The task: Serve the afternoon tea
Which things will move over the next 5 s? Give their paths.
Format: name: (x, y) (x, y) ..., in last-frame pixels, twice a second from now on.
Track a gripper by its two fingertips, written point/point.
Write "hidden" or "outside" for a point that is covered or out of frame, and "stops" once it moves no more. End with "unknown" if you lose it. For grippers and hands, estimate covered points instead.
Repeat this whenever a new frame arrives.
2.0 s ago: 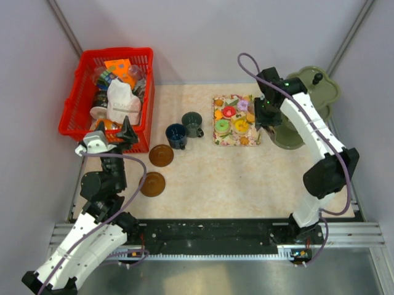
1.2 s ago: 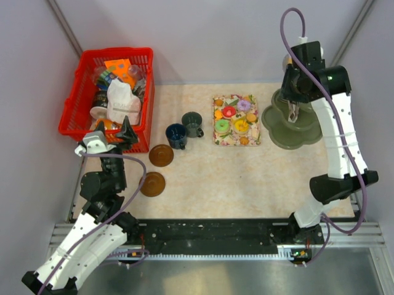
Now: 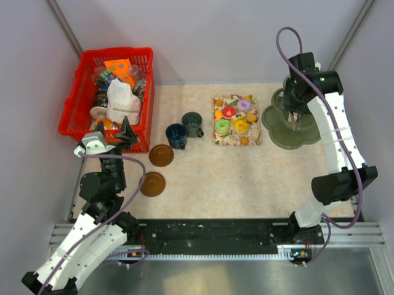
metal tongs: (294, 103) (298, 101) (278, 110) (261, 139) (255, 146) (254, 146) (252, 146) (252, 148) (252, 148) (254, 143) (257, 132)
robot's right gripper: (288, 111)/(300, 113) (292, 108)/(304, 110) (268, 113)/(280, 113) (257, 152)/(268, 151) (250, 156)/(261, 154) (248, 156)/(258, 154) (249, 156)/(259, 154) (249, 157)/(259, 155) (251, 158)/(258, 157) (253, 148)/(259, 146) (255, 141)/(262, 140)

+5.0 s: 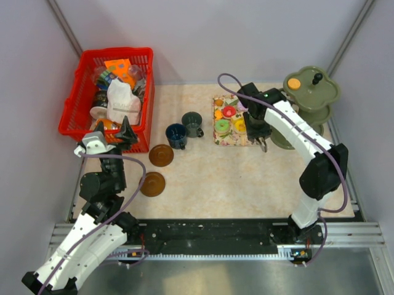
metal tongs: (257, 132) (276, 106) (294, 104) (301, 116) (304, 117) (305, 114) (287, 109) (263, 128) (252, 137) stops
robot's right gripper: (255, 141)/(262, 140) (270, 114)/(278, 114) (291, 108)/(299, 110) (297, 122)/(307, 124) (297, 124)/(310, 127) (300, 118)/(312, 121) (282, 116)/(294, 117) (258, 136)/(268, 135) (249, 145)/(259, 145) stops

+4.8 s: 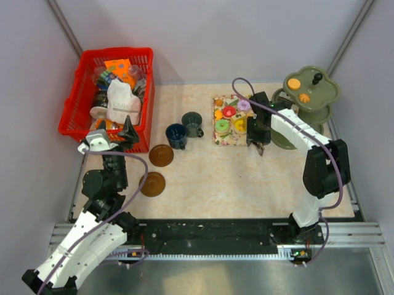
metal tongs: (252, 138) (249, 142) (252, 143) (261, 145) (276, 154) (288, 156) (299, 151) (309, 146) (308, 145) (307, 144) (310, 143)
yellow donut: (241, 126) (241, 126) (244, 127) (252, 128) (267, 136) (284, 138) (300, 134) (315, 131) (315, 129) (311, 129) (310, 130)
robot's right gripper: (250, 145)/(258, 146) (248, 148)/(256, 149) (251, 150)/(256, 150) (260, 148)/(264, 148) (276, 162)/(280, 163) (286, 166)/(290, 168) (299, 162)/(303, 164) (306, 154)/(309, 157) (304, 150)/(307, 153) (301, 150)/(306, 154) (305, 147)/(311, 152)

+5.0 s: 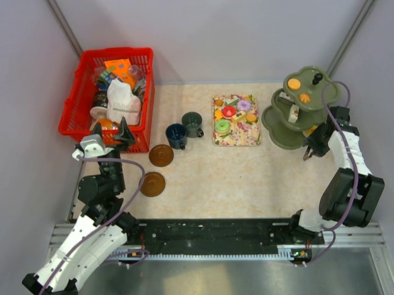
metal tongs: (310, 143) (310, 150) (302, 156) (282, 162) (257, 156) (245, 145) (236, 134) (235, 136) (233, 139) (238, 143) (250, 147)
green donut: (222, 127) (222, 127) (222, 127) (222, 127) (222, 127) (222, 127) (222, 127) (222, 127) (221, 127) (226, 128) (237, 131)
robot's right gripper: (305, 147)/(311, 152) (306, 152)/(312, 158) (294, 161)/(300, 167) (273, 170)/(279, 173) (251, 165)/(257, 166) (240, 154)/(247, 153) (235, 141)/(242, 139) (233, 143)/(241, 141) (232, 146)/(238, 144) (237, 145)/(241, 144) (251, 153)/(255, 152)

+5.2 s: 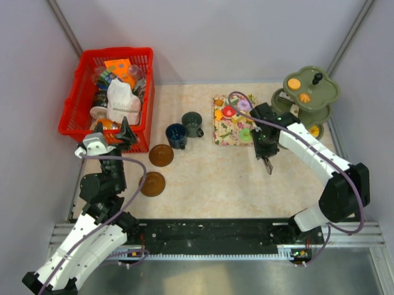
metal tongs: (259, 152) (278, 158) (286, 155) (292, 153) (292, 152) (292, 152) (293, 153) (296, 154) (293, 160) (279, 162) (259, 153)
green donut: (246, 135) (271, 140) (282, 138) (292, 134) (294, 134) (293, 134) (293, 134) (293, 135) (293, 135) (293, 135) hidden
robot's right gripper: (260, 158)/(264, 157) (279, 164)/(284, 164) (289, 163)/(294, 165) (291, 157)/(296, 160) (289, 156)/(293, 159) (287, 157)/(291, 160) (287, 158)/(294, 163) (290, 159)/(298, 164) (287, 167)/(295, 171) (272, 170)/(280, 172) (252, 160)/(260, 161)

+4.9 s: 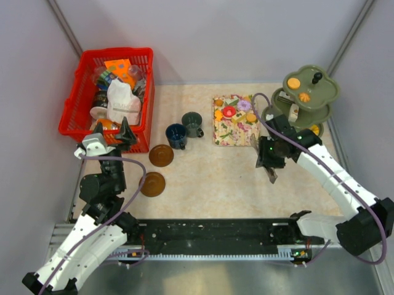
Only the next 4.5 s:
metal tongs: (263, 159) (248, 140) (241, 132) (239, 130) (241, 130) (247, 132) (250, 131) (246, 126) (244, 129) (243, 131)
robot's right gripper: (258, 166)/(266, 167) (241, 147)/(250, 148) (236, 141)/(244, 141) (235, 140)/(244, 140) (237, 139)/(245, 140) (244, 141)/(253, 143) (247, 140)/(256, 141) (242, 135)/(251, 136) (241, 140)/(250, 141) (241, 143)/(246, 143)

